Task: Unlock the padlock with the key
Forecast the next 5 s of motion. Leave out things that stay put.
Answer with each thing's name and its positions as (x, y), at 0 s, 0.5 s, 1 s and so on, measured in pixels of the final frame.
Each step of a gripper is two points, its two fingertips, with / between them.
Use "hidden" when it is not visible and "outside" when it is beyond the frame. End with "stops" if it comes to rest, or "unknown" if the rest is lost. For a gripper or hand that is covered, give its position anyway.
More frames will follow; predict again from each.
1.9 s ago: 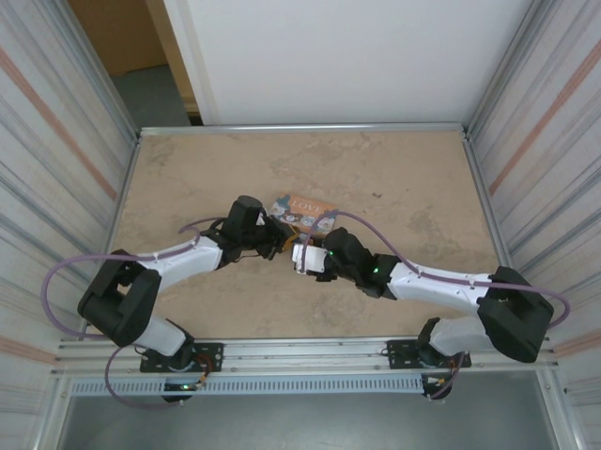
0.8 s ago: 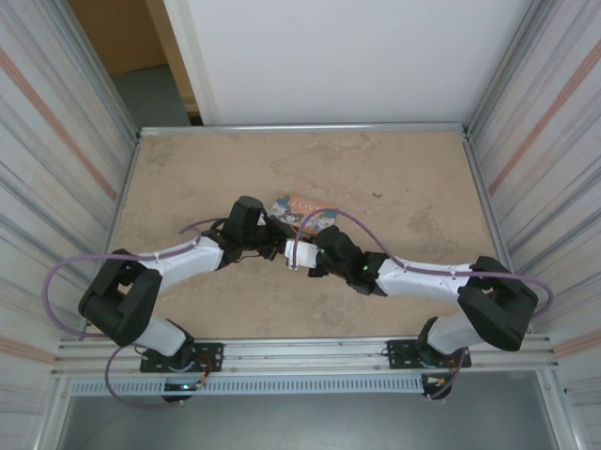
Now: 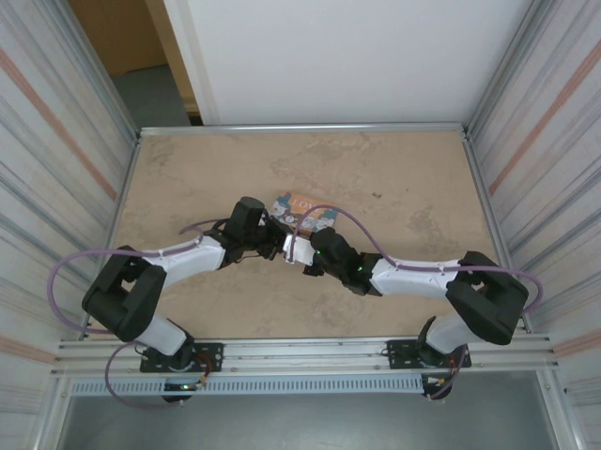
orange LOVE tin box: (304, 216) (303, 212) (303, 211) (305, 211) (307, 206) (321, 199) (331, 196) stops
small blue padlock: hidden hidden (297, 237) (299, 236) (303, 233) (319, 230) (332, 230) stops
robot's left gripper: (295, 240)/(296, 238) (294, 237)/(295, 235) (293, 237)/(294, 236) (295, 239)/(296, 238) (296, 240)/(299, 236) (272, 233)/(283, 224) (258, 225)/(271, 216) (259, 226)/(272, 218) (273, 212)/(286, 205) (290, 205)/(303, 198) (301, 206)/(312, 200)
robot's right gripper: (300, 245)/(300, 245) (299, 242)/(299, 242) (298, 243)/(298, 243) (300, 245)/(300, 245) (302, 245)/(302, 245) (319, 241)/(319, 241) (331, 239)/(332, 239) (337, 235)/(349, 241) (344, 220)/(365, 230) (348, 210)/(370, 219) (342, 200)/(362, 206)

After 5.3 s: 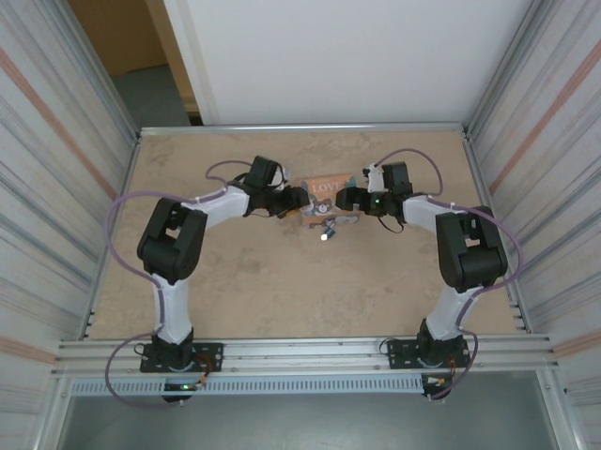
orange LOVE tin box: (330, 200) (317, 209) stops
robot's left gripper: (299, 211)/(309, 205) (290, 227)/(301, 221) (279, 224)/(292, 218) (299, 215)/(308, 212) (306, 211)/(312, 208) (305, 215)/(309, 212) stops
robot's right gripper: (336, 201)/(357, 204) (324, 205)/(345, 205) (346, 203)/(369, 205) (337, 226)/(354, 229) (324, 233)/(341, 234) (320, 232)/(335, 233) (316, 230)/(329, 231) (316, 230)/(326, 231) (320, 232)/(326, 233) (323, 233)/(325, 233) (326, 233)/(326, 233)

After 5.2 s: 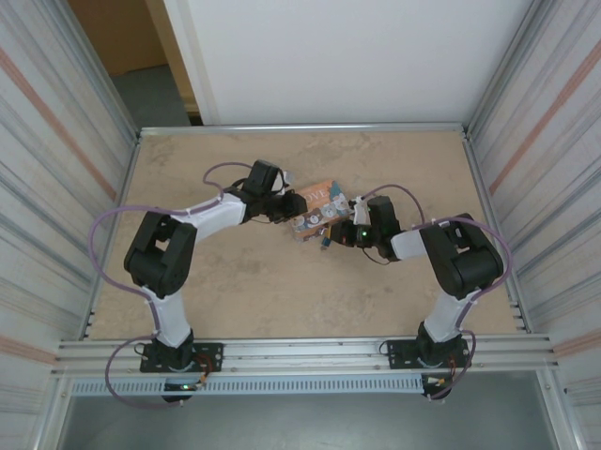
orange LOVE tin box: (317, 210) (314, 209) (311, 209) (305, 213) stops
small blue padlock: (326, 240) (327, 234) (328, 228) (337, 225) (347, 228) (353, 235) (354, 253) (355, 274) (351, 281) (346, 284) (341, 286)
small silver key: (323, 248) (323, 242) (324, 235) (332, 232) (342, 235) (349, 242) (352, 261) (354, 283) (351, 290) (346, 293) (341, 296)
robot's left gripper: (304, 214)/(308, 212) (305, 218)/(310, 216) (304, 219)/(308, 217) (295, 223)/(303, 219) (271, 219)/(282, 215) (240, 225)/(259, 221) (219, 234)/(242, 229) (203, 242)/(229, 235) (199, 246)/(227, 239) stops
robot's right gripper: (327, 232)/(327, 232) (330, 228)/(330, 228) (333, 221)/(333, 221) (341, 218)/(341, 218) (352, 219)/(352, 219) (355, 225)/(355, 225) (359, 239)/(359, 239) (357, 265)/(357, 265) (344, 277)/(344, 277) (338, 280)/(341, 279) (335, 275)/(344, 274)

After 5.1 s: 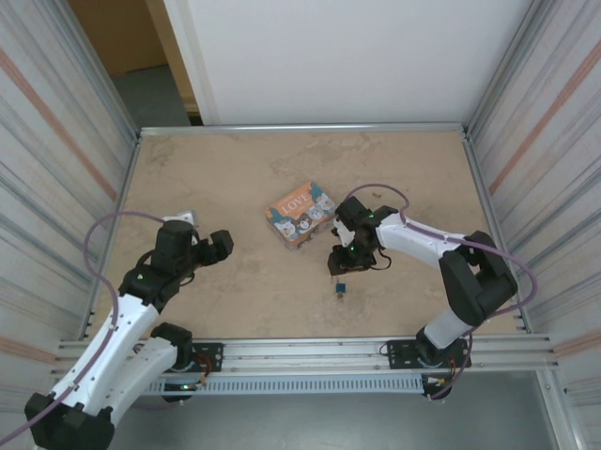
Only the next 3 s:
robot's left gripper: (199, 246)/(227, 238) (201, 244)/(229, 236) (195, 235)/(225, 224) (168, 230)/(198, 215) (164, 220)/(197, 213) (168, 216)/(200, 211) (179, 214)/(210, 212)
robot's right gripper: (334, 273)/(346, 271) (344, 253)/(362, 251) (370, 225)/(395, 227) (398, 222)/(428, 230) (401, 213)/(432, 218) (395, 213)/(425, 214) (399, 208)/(430, 209)

